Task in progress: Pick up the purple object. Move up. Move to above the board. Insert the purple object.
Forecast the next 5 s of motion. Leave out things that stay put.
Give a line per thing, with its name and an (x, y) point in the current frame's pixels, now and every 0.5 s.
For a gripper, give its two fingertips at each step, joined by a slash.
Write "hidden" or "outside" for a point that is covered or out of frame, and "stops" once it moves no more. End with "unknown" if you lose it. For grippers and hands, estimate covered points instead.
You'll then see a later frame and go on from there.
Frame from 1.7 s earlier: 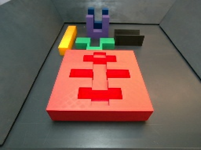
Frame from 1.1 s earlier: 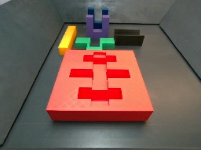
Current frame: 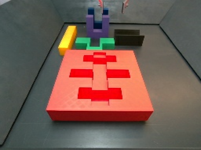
purple U-shaped block: (98, 27) (98, 27) (98, 27) (98, 27) (98, 27) (98, 27) (99, 26) (101, 26) (100, 26) (100, 21) (99, 4)
gripper: (122, 12)/(103, 12) (123, 11)/(103, 12) (120, 15)/(101, 15) (120, 15)/(101, 15) (118, 22)/(100, 21) (118, 22)/(100, 22) (113, 22)/(105, 22) (112, 22)/(104, 22) (111, 23)/(103, 22) (112, 15)/(104, 14) outside

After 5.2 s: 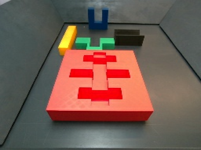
purple U-shaped block: hidden hidden hidden hidden (89, 5) (101, 17) (114, 40) (117, 65) (108, 74) (104, 75) (103, 76)
gripper: outside outside outside outside outside outside (151, 29)/(127, 30) (147, 59)/(127, 60) (134, 69)/(115, 69) (131, 71)/(112, 70) (129, 73)/(111, 72)

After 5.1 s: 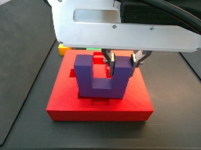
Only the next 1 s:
purple U-shaped block: (103, 76) (102, 77) (100, 81)
gripper: (129, 72)/(111, 72) (129, 72)/(110, 72) (125, 76)/(107, 76)

